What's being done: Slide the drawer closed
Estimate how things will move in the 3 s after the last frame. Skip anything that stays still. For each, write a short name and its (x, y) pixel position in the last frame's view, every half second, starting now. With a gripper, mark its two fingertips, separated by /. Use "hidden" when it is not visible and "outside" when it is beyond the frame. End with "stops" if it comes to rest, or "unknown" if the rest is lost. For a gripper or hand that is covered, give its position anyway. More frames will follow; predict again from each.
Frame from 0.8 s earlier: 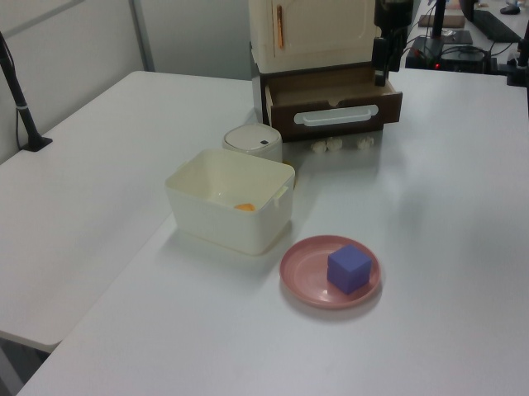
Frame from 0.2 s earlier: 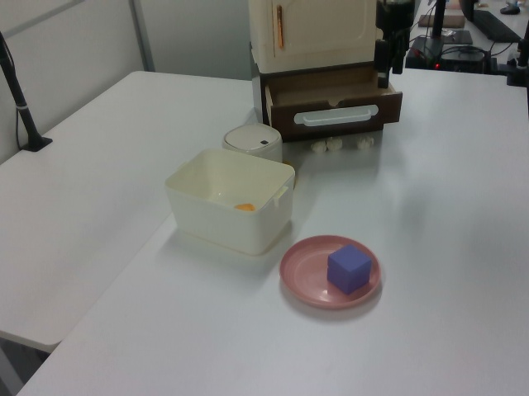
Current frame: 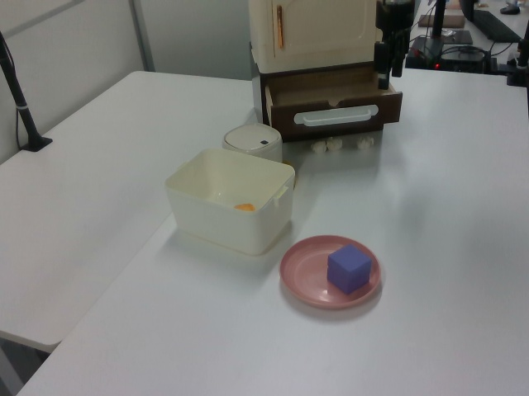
brown drawer with white handle: (332, 104) (332, 104) (332, 104) (328, 93) (324, 85) stops
gripper: (396, 76)/(383, 88) (387, 114)/(379, 118) (358, 144)/(350, 146) (349, 104)/(341, 105) (350, 96)/(341, 96) (374, 99)/(354, 108) (391, 69)/(380, 83)

